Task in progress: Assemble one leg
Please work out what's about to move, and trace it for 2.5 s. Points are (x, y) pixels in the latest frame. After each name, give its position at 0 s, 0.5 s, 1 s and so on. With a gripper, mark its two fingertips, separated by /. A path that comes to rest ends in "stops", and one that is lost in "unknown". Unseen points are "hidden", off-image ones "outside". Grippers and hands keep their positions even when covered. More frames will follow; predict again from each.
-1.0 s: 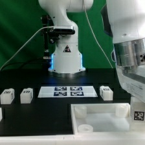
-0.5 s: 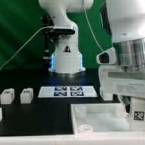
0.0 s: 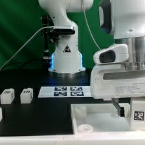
gripper: (126, 116)/outside (130, 117)/outside (133, 116)/(144, 118) (138, 116)/(143, 120) (139, 116)/(138, 121) (139, 113)/(140, 124)

